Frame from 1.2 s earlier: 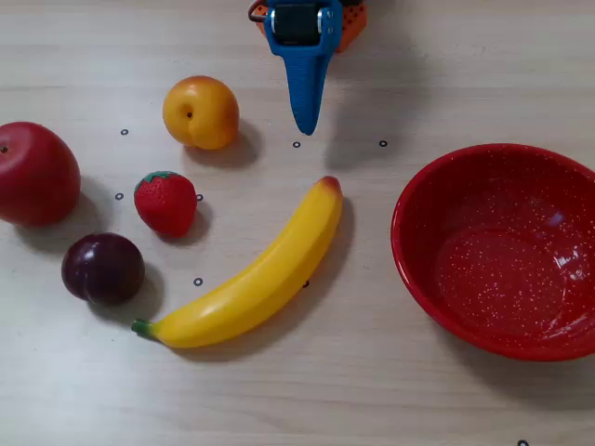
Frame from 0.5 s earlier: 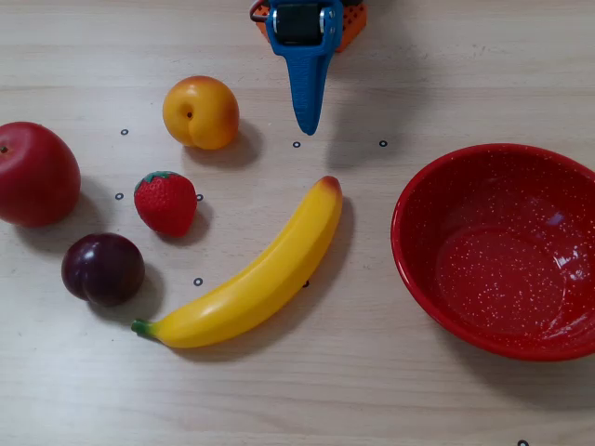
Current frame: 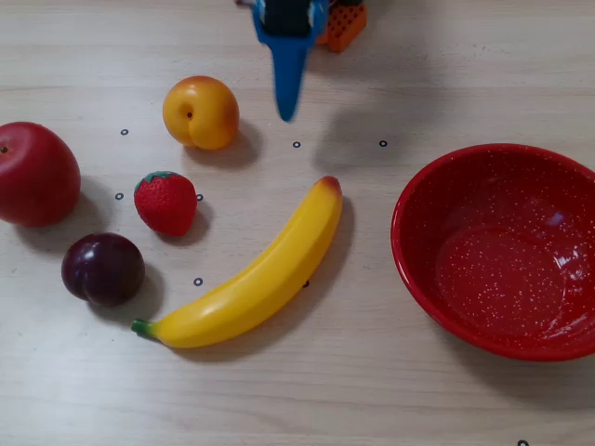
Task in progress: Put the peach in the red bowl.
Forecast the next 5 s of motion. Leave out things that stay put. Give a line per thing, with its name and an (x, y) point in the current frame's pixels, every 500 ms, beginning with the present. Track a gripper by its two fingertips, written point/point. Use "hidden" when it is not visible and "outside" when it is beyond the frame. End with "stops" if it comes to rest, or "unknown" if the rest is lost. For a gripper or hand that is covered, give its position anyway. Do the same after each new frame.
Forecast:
yellow-orange peach: (201, 112) (201, 112) (201, 112) (202, 111) (204, 109) (204, 111) (204, 112) (205, 108) (214, 83) (223, 58) (277, 85)
blue gripper: (286, 120)/(289, 116) (201, 82)/(208, 75) (192, 115)/(202, 59) (201, 129)/(206, 64) (208, 151)/(208, 85) (210, 159)/(206, 93) (213, 161)/(207, 95) (213, 155)/(208, 91) (223, 133)/(221, 74) (232, 110)/(233, 57) (302, 124)/(284, 72)

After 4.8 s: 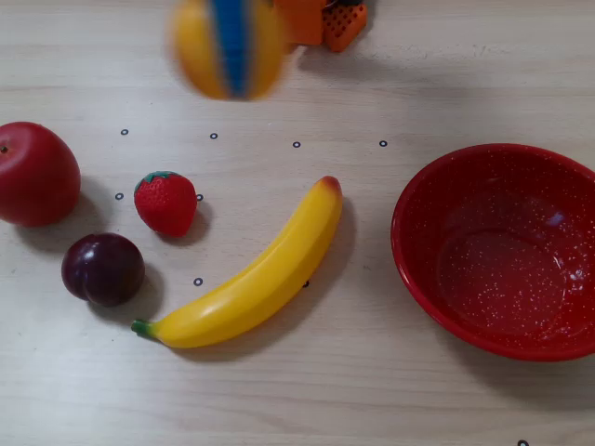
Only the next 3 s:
yellow-orange peach: (228, 44) (350, 148) (472, 251) (530, 247) (549, 241) stops
blue gripper: (238, 97)/(241, 46) (399, 164)/(349, 111) (559, 232)/(457, 175) (487, 142)/(452, 127) outside (289, 83)/(291, 80) (293, 124)/(295, 120)

